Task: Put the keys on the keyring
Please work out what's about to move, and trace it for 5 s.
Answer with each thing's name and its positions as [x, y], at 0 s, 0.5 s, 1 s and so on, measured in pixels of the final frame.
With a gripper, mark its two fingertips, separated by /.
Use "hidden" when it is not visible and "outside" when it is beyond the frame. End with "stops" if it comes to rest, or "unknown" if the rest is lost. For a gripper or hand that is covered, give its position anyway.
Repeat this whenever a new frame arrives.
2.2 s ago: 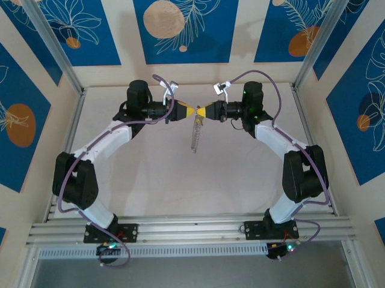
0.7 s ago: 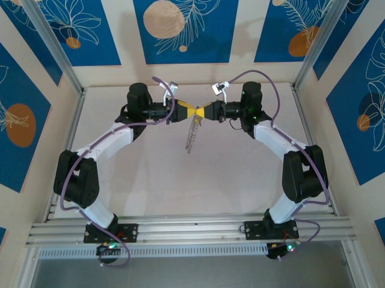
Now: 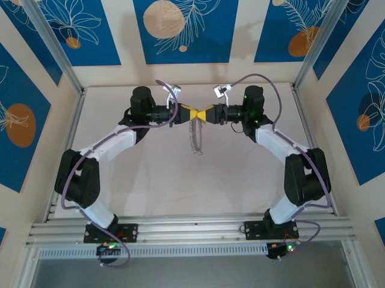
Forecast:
coiled wristband with keyring: [196, 132] [202, 130] [202, 129] [201, 131] [196, 129] [197, 127] [200, 128] [199, 121] [196, 122] [199, 124] [201, 123]
brass key: [200, 122] [202, 121] [206, 122] [205, 122] [203, 122] [203, 120] [202, 118] stops
robot's left gripper: [198, 113]/[198, 113] [200, 113]/[200, 113] [200, 110]/[200, 110] [201, 111]/[201, 111] [202, 110]/[202, 110] [202, 110]/[202, 110] [201, 106]/[201, 106] [199, 103]/[199, 103] stops
robot's right gripper: [198, 115]/[198, 113] [208, 121]/[209, 119] [208, 119]/[209, 116] [203, 120]/[204, 118] [200, 122]/[200, 122] [197, 124]/[197, 122] [212, 126]/[214, 121] [209, 106]/[211, 104] [205, 103]/[207, 101] stops

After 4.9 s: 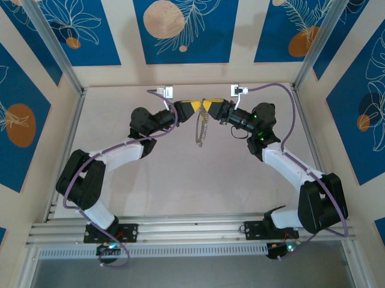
brass key: [203, 115] [203, 116] [202, 117] [202, 117] [205, 118] [208, 119] [211, 119] [212, 118] [211, 117] [209, 119] [207, 122]
robot's left gripper: [200, 103]/[200, 103] [200, 103]/[200, 103] [200, 103]/[200, 103] [200, 105]/[200, 105] [182, 100]/[194, 110] [159, 96]/[179, 100] [157, 90]/[178, 99] [158, 82]/[178, 94] [173, 89]/[186, 98] [188, 95]/[193, 100] [196, 105]/[198, 108]
robot's right gripper: [204, 102]/[205, 101] [204, 104]/[205, 103] [203, 104]/[203, 104] [203, 106]/[203, 106] [206, 108]/[206, 108] [208, 108]/[208, 108] [210, 107]/[211, 107] [212, 108]/[212, 107] [212, 105]/[212, 105] [211, 109]/[211, 109] [207, 112]/[207, 112]

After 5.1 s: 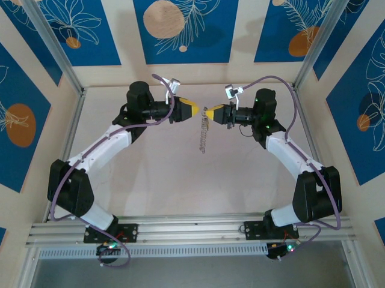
coiled wristband with keyring: [204, 130] [202, 132] [201, 132] [201, 133] [203, 131] [205, 129] [205, 129] [201, 128] [196, 127] [205, 128] [206, 128]
robot's left gripper: [196, 106]/[198, 109] [198, 111]/[200, 114] [200, 115]/[202, 117] [202, 116]/[202, 116] [204, 115]/[204, 115] [204, 109]/[204, 109] [206, 110]/[206, 110] [207, 111]/[207, 111] [206, 112]/[206, 112] [206, 109]/[206, 109] [205, 107]/[205, 107]
robot's right gripper: [206, 112]/[206, 112] [205, 113]/[205, 113] [204, 114]/[204, 114] [203, 114]/[203, 114] [213, 114]/[215, 110] [215, 122]/[218, 119] [208, 122]/[212, 118] [202, 122]/[203, 122] [196, 124]/[196, 123] [209, 130]/[213, 125] [218, 113]/[221, 111]

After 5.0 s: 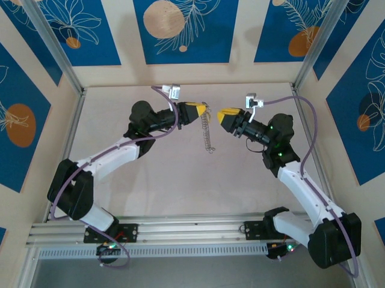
robot's right gripper: [218, 113]/[221, 110] [214, 103]/[216, 102] [208, 107]/[209, 106] [209, 107]/[211, 106] [210, 111]/[211, 110] [207, 109]/[208, 108] [210, 105]/[211, 104] [211, 105]/[212, 103] [217, 101]/[219, 99] [213, 103]/[214, 102] [212, 104]/[212, 103]

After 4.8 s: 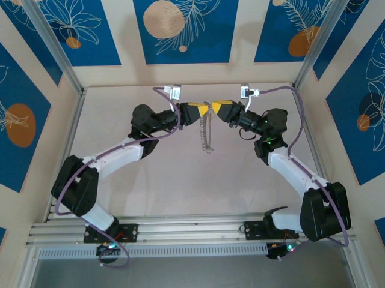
robot's left gripper: [208, 108]/[208, 108] [208, 108]/[208, 108] [208, 109]/[208, 109] [208, 109]/[208, 109] [208, 109]/[208, 109] [206, 110]/[207, 112] [201, 104]/[203, 107] [200, 108]/[201, 111] [203, 106]/[203, 108] [205, 105]/[205, 106] [206, 107]/[207, 109]
robot's right gripper: [212, 104]/[213, 103] [212, 104]/[213, 102] [213, 106]/[214, 104] [211, 108]/[211, 107] [211, 108]/[211, 108] [213, 111]/[213, 111] [209, 107]/[209, 107] stops

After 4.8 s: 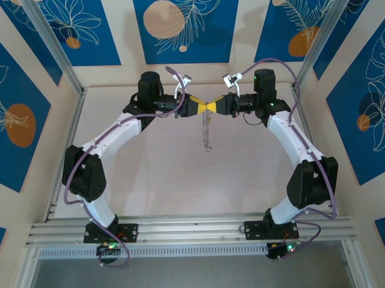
coiled wristband with keyring: [206, 126] [205, 125] [206, 122] [207, 115] [208, 112] [208, 113] stops
brass key: [209, 117] [210, 115] [211, 111] [211, 104] [211, 101] [211, 102] [210, 104] stops
robot's left gripper: [205, 106]/[206, 108] [207, 108]/[207, 109] [208, 104]/[208, 105] [207, 97]/[207, 97] [207, 92]/[207, 92] [207, 94]/[207, 94] stops
robot's right gripper: [208, 106]/[208, 106] [208, 105]/[208, 105] [217, 103]/[218, 101] [218, 102]/[221, 101] [216, 97]/[219, 95] [217, 99]/[219, 97] [218, 99]/[220, 96] [214, 100]/[216, 98] [213, 100]/[215, 98] [213, 104]/[218, 101] [208, 111]/[215, 108]

